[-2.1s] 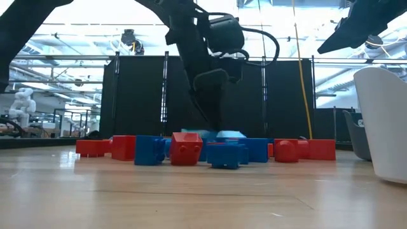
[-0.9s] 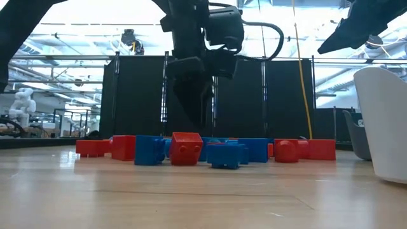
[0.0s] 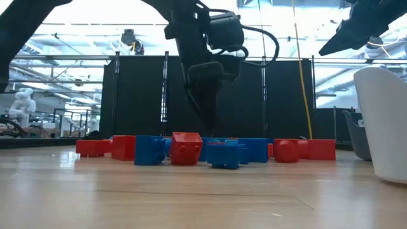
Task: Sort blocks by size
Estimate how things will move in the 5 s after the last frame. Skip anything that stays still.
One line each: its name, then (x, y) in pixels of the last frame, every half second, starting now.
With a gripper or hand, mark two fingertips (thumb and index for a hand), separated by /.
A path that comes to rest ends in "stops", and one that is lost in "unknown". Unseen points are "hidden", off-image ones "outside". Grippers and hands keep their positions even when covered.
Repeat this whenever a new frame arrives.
long blue block: (219, 146) (225, 134) (226, 123) (226, 112) (170, 14) (43, 2) (1, 27) hidden hidden hidden hidden
robot's left gripper: (208, 131)/(212, 129) (201, 164)/(204, 168) (207, 157)/(207, 158) (205, 123)/(205, 122) (144, 36)/(141, 28) outside outside outside outside outside (37, 43)/(19, 45)
robot's right gripper: (323, 50)/(320, 53) (324, 51)/(321, 54) (326, 61)/(323, 64) (325, 60)/(323, 63) (325, 59)/(322, 63) stops

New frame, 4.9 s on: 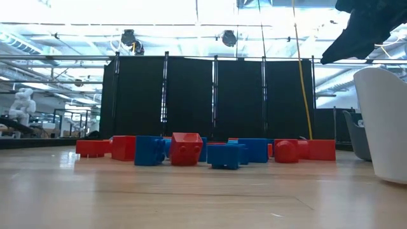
long red block: (313, 149) (313, 149) (313, 149) (313, 149) (313, 149) (313, 149) (313, 149) (309, 146) (306, 142) (297, 127) (266, 67)
robot's left gripper: outside (136, 60)/(134, 63) (127, 100)/(127, 96) (169, 70)/(171, 62) (165, 71)/(166, 62) (159, 71)/(157, 63) (149, 82)/(143, 76) (149, 82)/(142, 76) (149, 82)/(143, 75) (150, 81)/(144, 75) (162, 71)/(158, 62)
robot's right gripper: (323, 57)/(321, 61) (323, 57)/(321, 61) (316, 56)/(315, 60) (299, 76)/(300, 78) (287, 91)/(290, 94) (301, 119)/(308, 121) (299, 132)/(319, 132) (282, 144)/(303, 145) (287, 150)/(299, 150) (276, 143)/(277, 143) (252, 116)/(252, 116)

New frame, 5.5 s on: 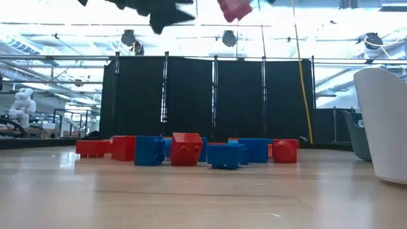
long red block: (235, 6) hidden hidden hidden hidden hidden hidden (169, 3) hidden hidden hidden
robot's left gripper: (197, 14)/outside outside outside outside outside outside outside outside outside outside outside
robot's right gripper: outside outside outside outside outside outside outside outside outside/(305, 1) outside outside

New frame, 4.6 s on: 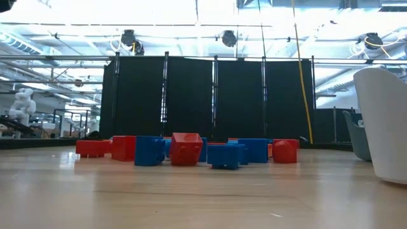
red block with large stud: (285, 151) (285, 151) (285, 151) (285, 151) (285, 151) (285, 151) (278, 148) (257, 146) (243, 148) (240, 150) (281, 109)
blue rectangular block: (252, 150) (252, 150) (252, 150) (252, 150) (252, 150) (252, 150) (247, 150) (230, 149) (214, 149) stops
orange block: (262, 150) (262, 150) (262, 150) (262, 150) (262, 150) (262, 150) (259, 151) hidden (251, 151) stops
robot's left gripper: outside outside outside outside outside outside outside (32, 1)/outside (33, 1)/outside (36, 2)/outside (40, 3)/outside
robot's right gripper: outside outside (290, 11)/(290, 19) (281, 53)/(277, 55) (280, 101)/(278, 102) (295, 119)/(274, 117) (300, 142)/(279, 138) (274, 142)/(254, 138) (252, 143)/(236, 137) (248, 153)/(237, 148) (266, 133)/(258, 131)

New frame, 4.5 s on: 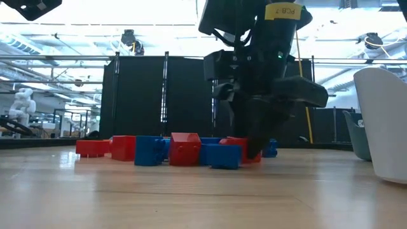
red block with large stud: (240, 150) (281, 109) (321, 68) (357, 75) hidden hidden hidden hidden hidden hidden hidden
small blue block: (268, 148) (268, 148) (268, 148) (268, 148) (268, 148) (267, 148) (267, 148) (266, 148) (270, 144) (294, 64) (392, 25)
robot's left gripper: (36, 2)/outside (40, 3)/outside (42, 3)/outside (42, 3)/outside (42, 3)/outside (43, 4)/outside (43, 6)/outside (44, 10)/outside (46, 10)/outside (50, 10)/outside (51, 10)/outside
robot's right gripper: (248, 153)/(237, 148) (266, 133)/(258, 131) (324, 64)/(318, 66) (392, 94)/(389, 96) (376, 70)/(371, 82) (270, 78)/(264, 82) (270, 125)/(260, 124) (273, 148)/(259, 144) (271, 145)/(268, 144) (300, 68)/(296, 70) outside/(394, 35)

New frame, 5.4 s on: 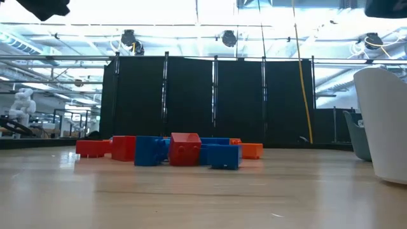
red sloped block: (185, 149) (185, 149) (185, 149) (185, 149) (183, 149) (188, 139) hidden hidden (400, 17) hidden hidden
passer-by's hand: outside (67, 17)/(72, 12) (154, 50)/(160, 52) (256, 83)/(262, 86) (317, 96)/(322, 98) (354, 103)/(358, 106) outside outside outside outside outside
robot's left gripper: (71, 13)/outside (134, 16)/outside (160, 91)/(141, 74) (182, 129)/(171, 131) (184, 156)/(177, 169) (197, 143)/(196, 147) (252, 43)/(254, 39) outside outside outside (252, 38)/(242, 26)

